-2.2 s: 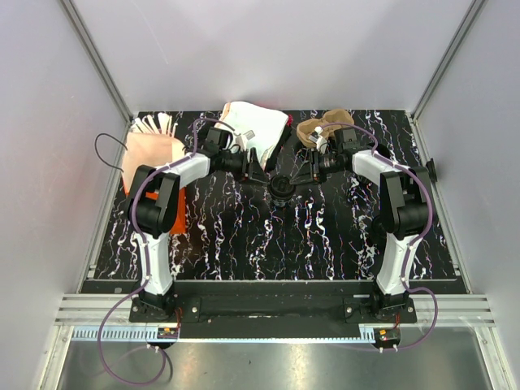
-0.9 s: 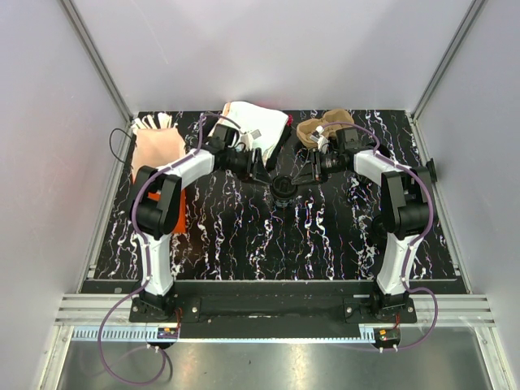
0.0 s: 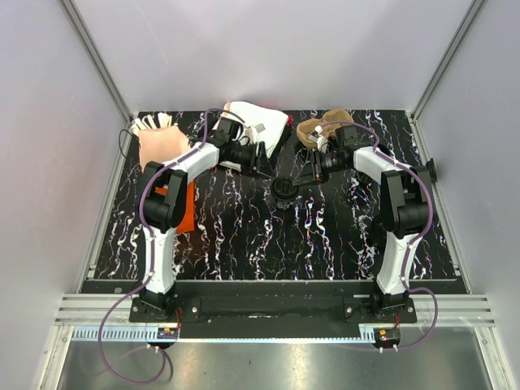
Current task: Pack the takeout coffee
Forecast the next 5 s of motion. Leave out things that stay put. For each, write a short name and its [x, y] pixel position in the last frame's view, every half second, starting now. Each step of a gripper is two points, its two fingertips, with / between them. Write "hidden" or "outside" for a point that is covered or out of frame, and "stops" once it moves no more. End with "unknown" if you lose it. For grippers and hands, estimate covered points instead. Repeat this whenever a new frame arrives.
robot's left gripper: [270, 178]/[276, 176] [273, 179]/[278, 178] [272, 181]/[276, 181] [276, 182]/[278, 182] [270, 183]/[278, 186] [264, 180]/[276, 182] [267, 179]/[279, 179] [272, 192]/[282, 193] stops

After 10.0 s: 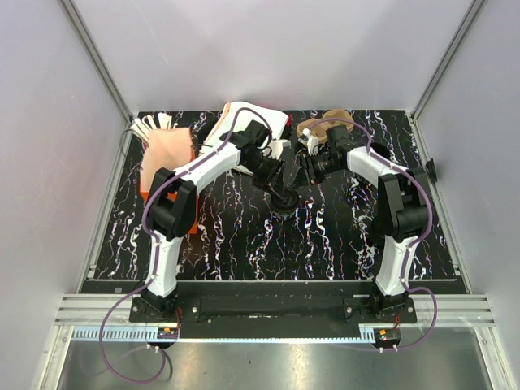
black lidded coffee cup: [284, 203] [284, 203] [286, 200] [287, 197] [287, 197] [287, 197] [287, 197] [287, 197] [287, 197] [288, 195] [289, 192]
robot's left gripper: [276, 195]/[283, 197] [276, 195]/[283, 197] [272, 185]/[286, 190] [270, 171]/[288, 178] [266, 134]/[284, 142] [217, 95]/[242, 115] [177, 133]/[205, 147] [160, 136]/[190, 147] [154, 140]/[185, 148] stops
robot's right gripper: [291, 192]/[294, 191] [292, 190]/[301, 187] [300, 176]/[314, 172] [304, 171]/[320, 165] [309, 171]/[326, 161] [300, 179]/[315, 164] [290, 198]/[300, 183] [287, 201]/[293, 191] [281, 202]/[287, 193] [283, 200]/[285, 196] [286, 197]/[286, 197]

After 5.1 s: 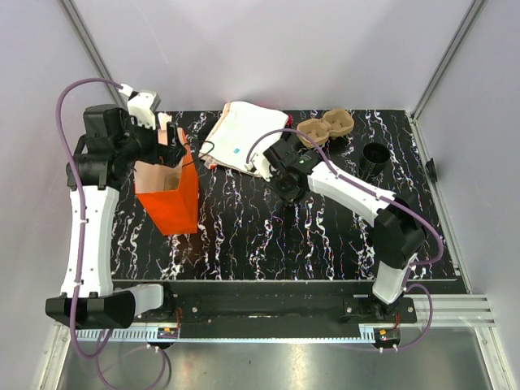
orange paper bag: [167, 181] [167, 181] [169, 182] [171, 183] [195, 180] [243, 188] [280, 194] [290, 198] stops
black lidded coffee cup: [289, 192] [306, 153] [317, 141] [326, 137] [336, 132] [351, 122] [359, 121] [370, 121] [366, 124] [338, 139] [316, 160]
robot's left gripper: [157, 142]/[186, 150] [168, 144]/[195, 153] [173, 150]/[188, 154] [190, 159]/[190, 159] [210, 164]/[210, 164] [250, 165]/[250, 165] [293, 175]/[293, 175] [303, 174]/[311, 189] [300, 141]/[317, 168] [245, 103]/[271, 124] [240, 102]/[267, 122]
robot's right gripper: [287, 195]/[287, 195] [304, 150]/[304, 150] [317, 138]/[317, 138] [324, 137]/[324, 137] [331, 128]/[331, 128] [345, 115]/[345, 115] [352, 113]/[352, 113] [364, 111]/[364, 111] [363, 115]/[363, 115] [340, 140]/[340, 140] [321, 158]/[321, 158]

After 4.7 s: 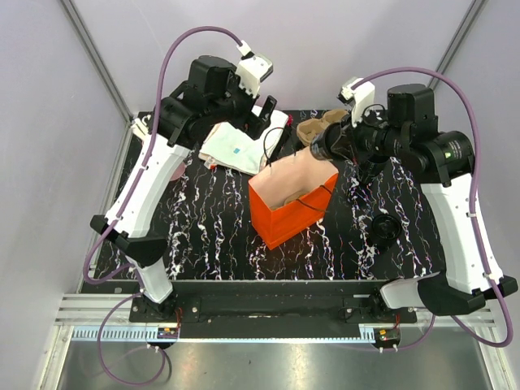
black lidded coffee cup: [330, 144] [310, 167] [305, 173] [306, 179] [307, 182] [307, 183] [308, 184] stops
robot's left gripper: [244, 101]/[269, 122] [239, 101]/[266, 121] [234, 105]/[261, 124] [245, 115]/[268, 132] [257, 121]/[275, 136] [268, 131]/[272, 134] [271, 133]/[271, 133] [271, 133]/[271, 133] [266, 131]/[266, 131] stops
robot's right gripper: [334, 146]/[334, 146] [314, 165]/[314, 165] [306, 170]/[306, 170] [302, 176]/[302, 176] [303, 180]/[303, 180] [303, 182]/[303, 182] [303, 183]/[303, 183] [303, 185]/[303, 185] stops

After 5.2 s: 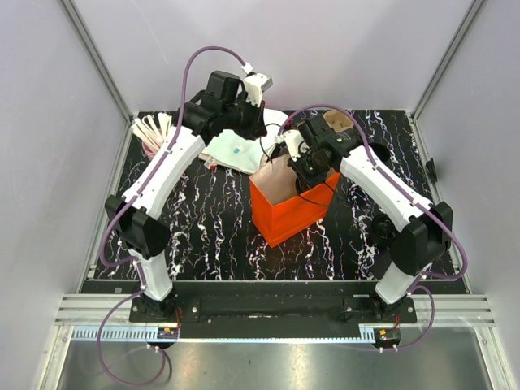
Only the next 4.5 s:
robot's right gripper: [304, 188]/[304, 188] [304, 186]/[304, 186] [304, 187]/[304, 187] [304, 189]/[304, 189] [303, 190]/[303, 190] [303, 191]/[303, 191] [301, 192]/[301, 192] [301, 193]/[301, 193] [299, 198]/[307, 189] [298, 193]/[314, 174]

